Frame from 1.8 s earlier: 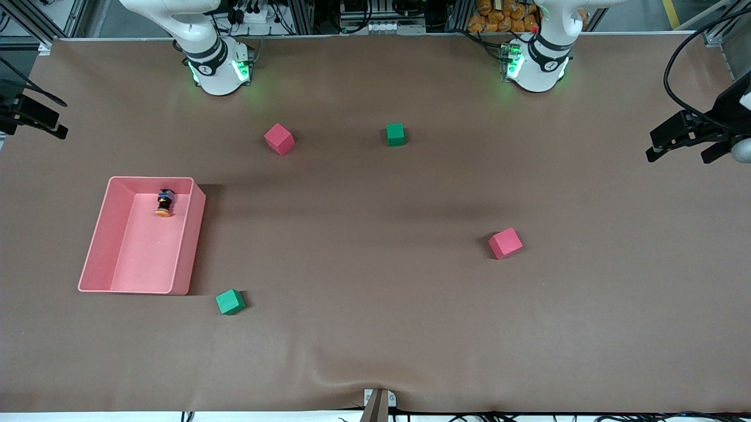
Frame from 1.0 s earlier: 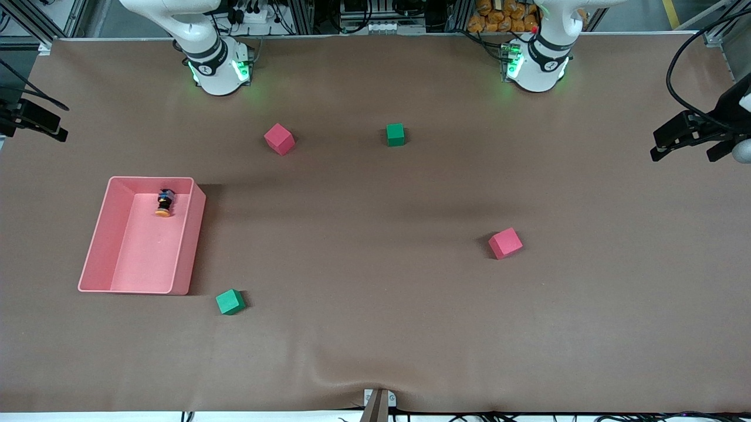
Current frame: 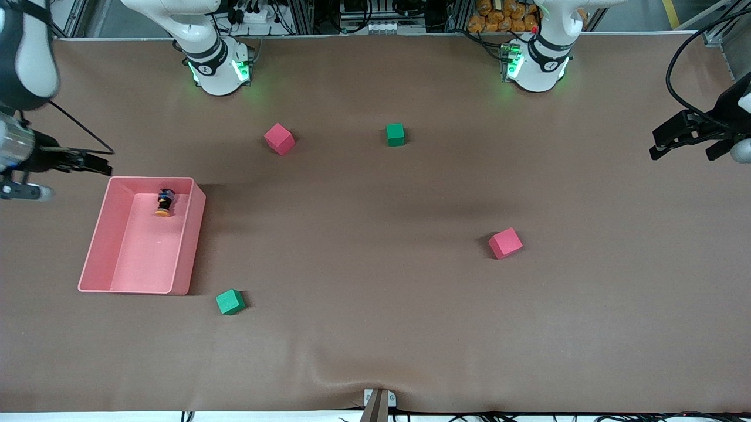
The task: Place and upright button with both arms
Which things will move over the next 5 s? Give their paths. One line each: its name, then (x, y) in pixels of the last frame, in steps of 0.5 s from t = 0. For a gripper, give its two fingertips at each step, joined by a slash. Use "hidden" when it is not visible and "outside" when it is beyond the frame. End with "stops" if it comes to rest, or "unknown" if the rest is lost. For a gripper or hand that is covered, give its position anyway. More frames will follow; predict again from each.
black push button with orange cap: (164, 203) (164, 203) (164, 203) (164, 203) (164, 203) (164, 203) (164, 203) (164, 203) (165, 203) (159, 207) (144, 214)
robot's left gripper: (654, 156)/(707, 156) (653, 156)/(706, 156) (651, 157)/(703, 157) (650, 158)/(702, 158) (648, 159)/(700, 158) (647, 158)/(699, 158) (646, 159)/(698, 158) (645, 160)/(696, 160) stops
robot's right gripper: (70, 168)/(108, 171) (102, 185)/(137, 185) (108, 199)/(140, 198) (129, 202)/(160, 201) (138, 201)/(168, 200) (143, 203)/(172, 202) (147, 205)/(176, 204) (148, 206)/(176, 204) (161, 208)/(172, 207) (156, 211)/(167, 210) (138, 219)/(149, 217)

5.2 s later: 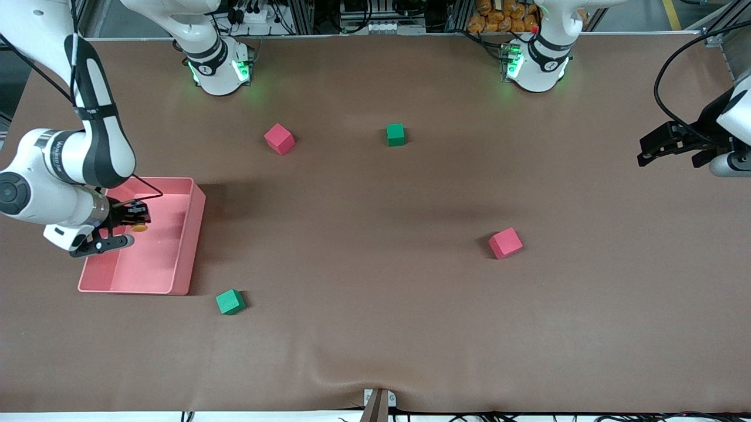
black push button with orange cap: (140, 217) (163, 223) hidden hidden hidden (394, 231) stops
robot's left gripper: (641, 163)/(692, 163) (642, 163)/(693, 163) (641, 164)/(692, 164) (641, 164)/(692, 164) (640, 165)/(691, 165) (639, 166)/(689, 166) (634, 166)/(684, 167) (609, 172)/(656, 171) (546, 184)/(590, 181) (474, 219)/(514, 213) (433, 231)/(470, 223)
robot's right gripper: (135, 223)/(147, 220) (164, 236)/(176, 229) (272, 250)/(282, 243) (351, 247)/(362, 244) (383, 234)/(394, 233) (380, 230)/(403, 227) (370, 239)/(402, 235) (329, 248)/(362, 243) (288, 252)/(323, 247) (240, 238)/(275, 229) (193, 234)/(229, 223)

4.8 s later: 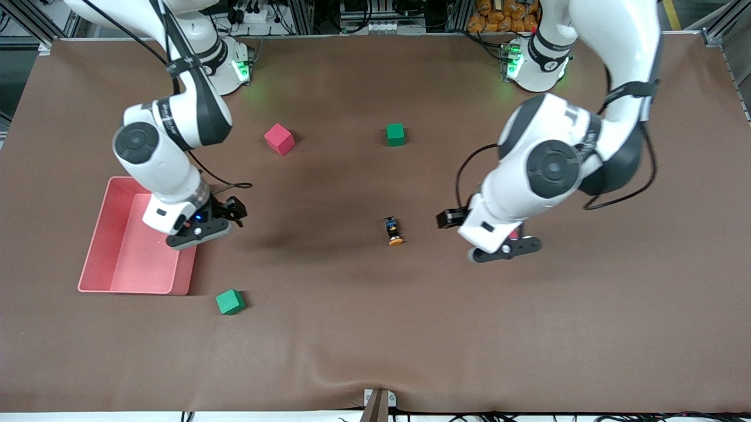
robot's left gripper: (448, 225)/(486, 218) (403, 241)/(438, 234) (375, 238)/(406, 229) (378, 241)/(407, 232) (380, 240)/(407, 231) (381, 238)/(406, 229) (382, 235)/(403, 228) (384, 235)/(404, 229) (384, 234)/(402, 228) (388, 234)/(398, 231) (381, 234)/(392, 231)
robot's right gripper: (204, 237)/(239, 225) (177, 233)/(214, 222) (131, 208)/(174, 200) (65, 178)/(111, 170) (21, 149)/(67, 141) (19, 150)/(63, 144) (28, 159)/(74, 152) (33, 151)/(78, 151) (27, 142)/(72, 144) (29, 142)/(75, 144) (36, 143)/(81, 144)

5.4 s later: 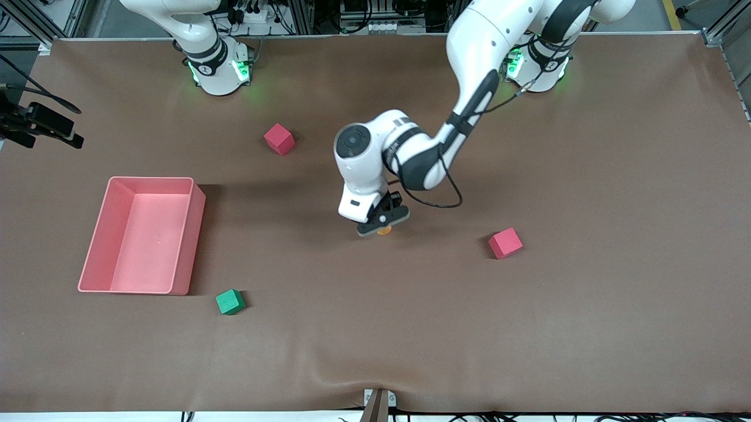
black push button with orange cap: (383, 220) (385, 209) (389, 196) stops
robot's left gripper: (375, 224)/(385, 220) (370, 218)/(379, 212) (386, 203)/(394, 195) (389, 194)/(397, 186) (392, 199)/(400, 192) (393, 199)/(401, 193) (394, 201)/(401, 195) (388, 202)/(403, 190) (377, 196)/(400, 178) (365, 180)/(390, 160) (374, 175)/(402, 153)
robot's right gripper: (36, 143)/(80, 144) (24, 139)/(69, 140) (1, 128)/(45, 133) outside/(31, 121) outside/(30, 121) outside/(29, 121) outside/(30, 121) (6, 119)/(52, 122) stops

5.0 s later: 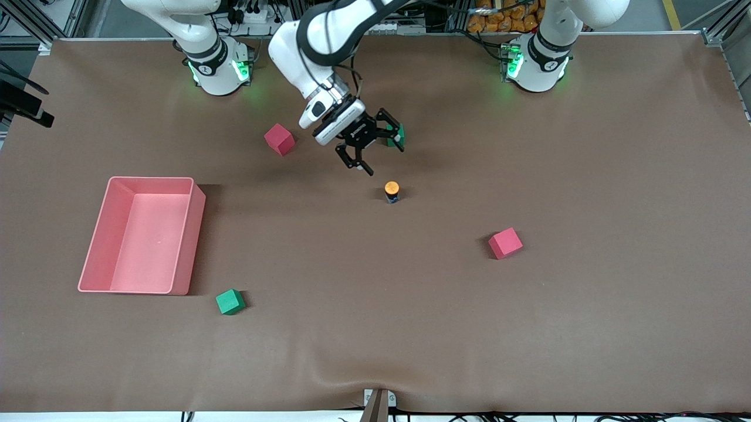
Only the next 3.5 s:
robot's left gripper: (373, 175)/(402, 153) (411, 172)/(450, 153) (494, 185)/(542, 167) (622, 200)/(670, 182) (610, 173)/(653, 159) (641, 183)/(683, 171) (634, 186)/(676, 175) (632, 193)/(677, 185)

